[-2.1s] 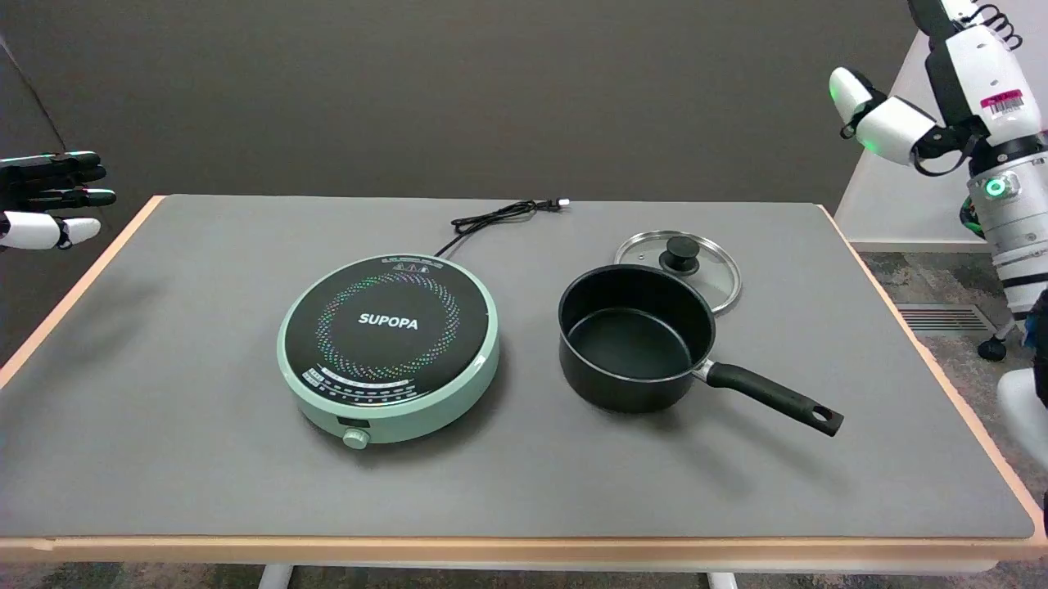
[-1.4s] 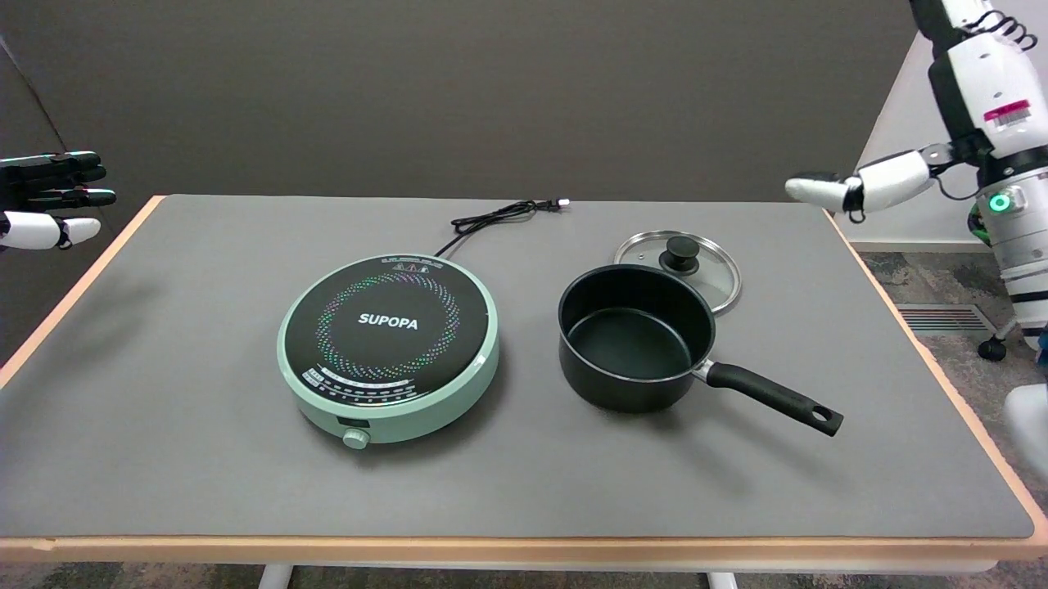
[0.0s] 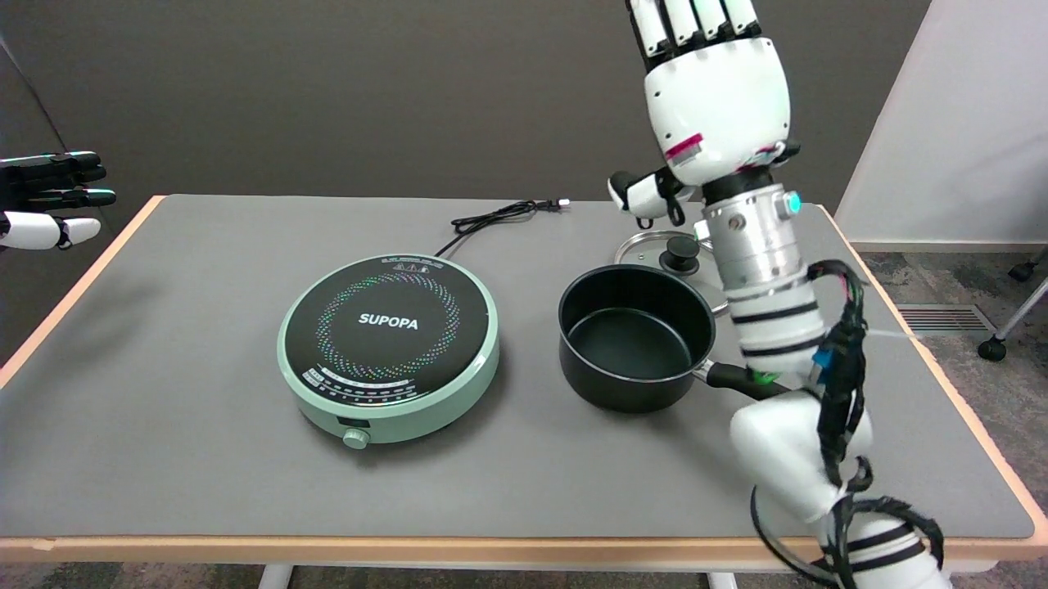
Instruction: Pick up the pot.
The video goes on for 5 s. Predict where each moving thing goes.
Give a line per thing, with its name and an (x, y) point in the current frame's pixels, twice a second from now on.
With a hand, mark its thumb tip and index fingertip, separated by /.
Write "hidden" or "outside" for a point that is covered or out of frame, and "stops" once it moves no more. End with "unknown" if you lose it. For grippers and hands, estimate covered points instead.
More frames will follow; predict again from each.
right robot hand: (616, 178)/(627, 0) (624, 194)/(659, 0) (631, 238)/(705, 13) (635, 285)/(755, 36) (672, 337)/(821, 119) (692, 374)/(847, 182) (691, 398)/(841, 227) (667, 416)/(802, 254) (660, 428)/(791, 273) (680, 436)/(809, 286) (690, 436)/(815, 290)

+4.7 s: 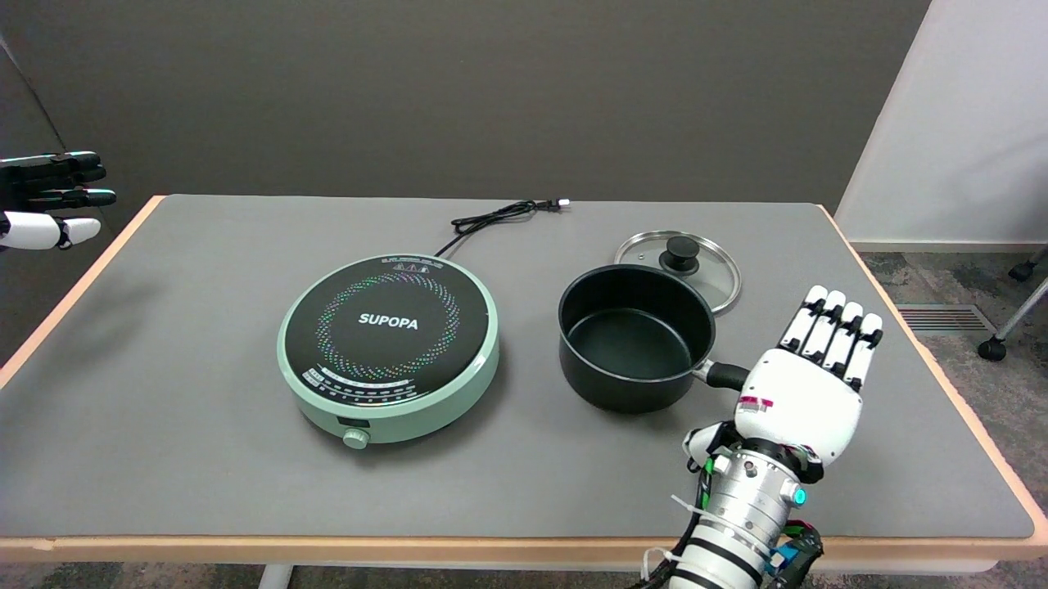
right robot hand: (689, 438)/(817, 290) (690, 435)/(814, 291) (692, 432)/(812, 292) (693, 429)/(809, 293) (688, 425)/(792, 312) (691, 415)/(772, 342) (690, 412)/(762, 347) (683, 418)/(759, 349) (676, 424)/(756, 350) (675, 431)/(755, 355) (679, 435)/(752, 365)

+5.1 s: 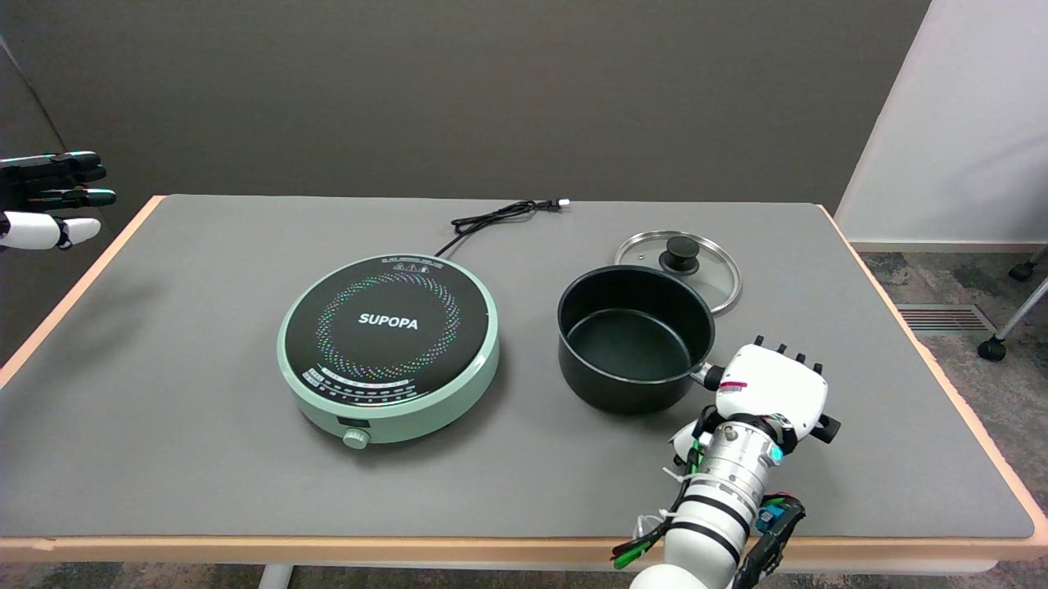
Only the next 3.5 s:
black saucepan with long handle: (649, 345) (637, 351) (634, 350) (645, 335) (655, 324) (649, 293) (634, 246) (619, 199)
right robot hand: (680, 435)/(752, 366) (701, 424)/(745, 385) (712, 414)/(743, 389) (711, 401)/(749, 385) (714, 394)/(755, 381) (710, 360)/(749, 345) (702, 305)/(736, 287) (693, 250)/(723, 229)

